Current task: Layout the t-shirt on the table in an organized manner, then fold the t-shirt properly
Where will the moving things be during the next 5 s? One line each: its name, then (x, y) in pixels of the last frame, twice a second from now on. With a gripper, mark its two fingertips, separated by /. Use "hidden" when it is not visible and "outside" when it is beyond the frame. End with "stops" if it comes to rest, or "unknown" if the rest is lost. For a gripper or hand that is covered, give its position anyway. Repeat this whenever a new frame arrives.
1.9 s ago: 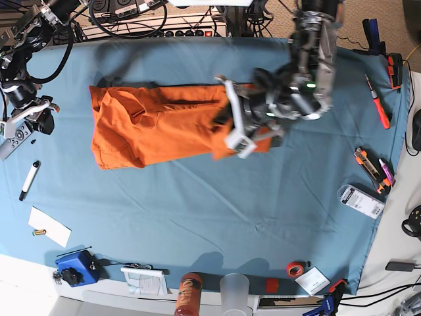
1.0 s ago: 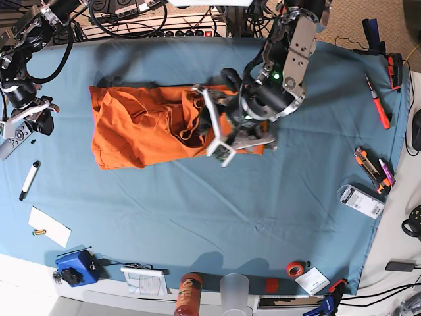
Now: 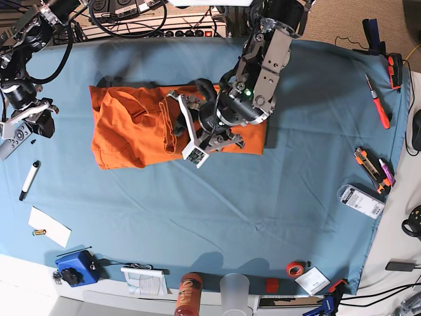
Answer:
orange t-shirt: (173, 124) (173, 124) (173, 124) (174, 124) (177, 124) (155, 122) (125, 127) (144, 127) (154, 128) stops
robot's left gripper: (188, 145)/(175, 136) (202, 141)/(190, 133) (212, 124)/(200, 116) (213, 121)/(201, 113) (212, 122)/(200, 114) (212, 122)/(200, 114) (215, 120)/(203, 112) (293, 126)/(279, 124) (321, 125)/(309, 124) (315, 126)/(303, 125) (315, 126)/(303, 125)
robot's right gripper: (56, 130)/(50, 128) (42, 136)/(36, 135) (56, 131)/(44, 130) (112, 125)/(105, 123) (127, 126)/(120, 124) (96, 120)/(95, 120) (58, 141)/(57, 141) (107, 138)/(105, 138) (161, 132)/(160, 133) (193, 122)/(184, 132) (138, 170)/(138, 171)

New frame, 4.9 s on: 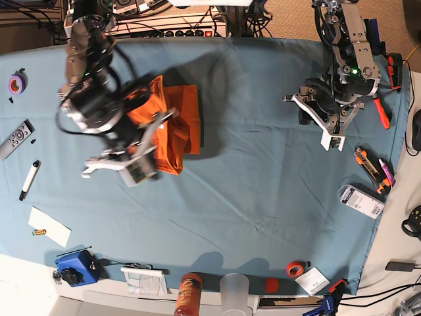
orange t-shirt: (155, 127) (161, 121) (168, 119) (167, 119) (166, 121) (165, 124) (163, 125) (158, 122) (157, 122) (159, 122) (167, 128)
robot's left gripper: (315, 126)/(303, 125) (315, 128)/(303, 127) (314, 128)/(301, 128) (279, 133)/(268, 129) (200, 119)/(181, 107) (203, 112)/(182, 108) (202, 114)/(183, 113) (186, 108)/(178, 108) (183, 112)/(179, 112) (169, 112)/(166, 111) (208, 135)/(205, 132)
robot's right gripper: (159, 167)/(159, 167) (152, 132)/(152, 132) (182, 130)/(182, 130) (141, 128)/(141, 128) (143, 132)/(143, 132) (143, 132)/(143, 132) (142, 137)/(141, 137) (90, 152)/(90, 152) (113, 125)/(113, 126) (131, 104)/(131, 104) (145, 86)/(145, 86)

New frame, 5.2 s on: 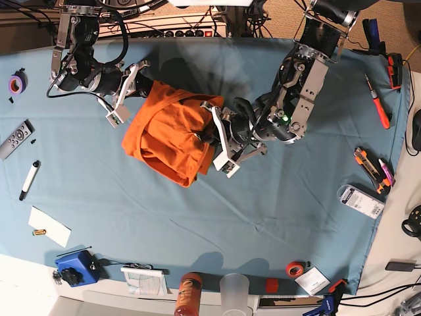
orange t-shirt: (173, 132) (168, 136) (159, 150) (159, 160) (159, 169) (160, 177) (164, 179) (167, 181) (164, 179) stops
robot's left gripper: (207, 144)/(204, 142) (196, 154)/(194, 151) (174, 180)/(172, 176) (161, 204)/(159, 201) (179, 243)/(173, 236) (226, 259)/(221, 254) (271, 232)/(270, 232) (311, 202)/(310, 202) (336, 163)/(335, 162) (345, 109)/(344, 109) (343, 46)/(342, 45)
robot's right gripper: (155, 84)/(154, 84) (155, 85)/(154, 85) (129, 91)/(128, 91) (116, 94)/(116, 94) (116, 94)/(116, 94) (122, 143)/(121, 143) (157, 176)/(157, 176) (169, 182)/(168, 182) (140, 171)/(139, 171) (121, 96)/(120, 97) (127, 36)/(127, 37)

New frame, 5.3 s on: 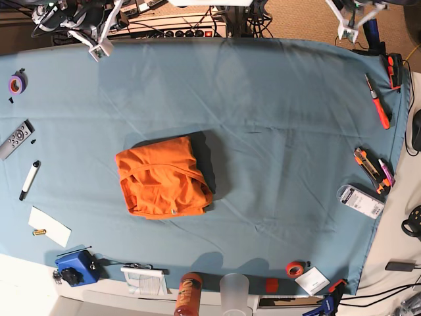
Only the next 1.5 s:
robot's left gripper: (339, 11)/(338, 10) outside outside outside
robot's right gripper: (126, 17)/(126, 17) outside outside outside

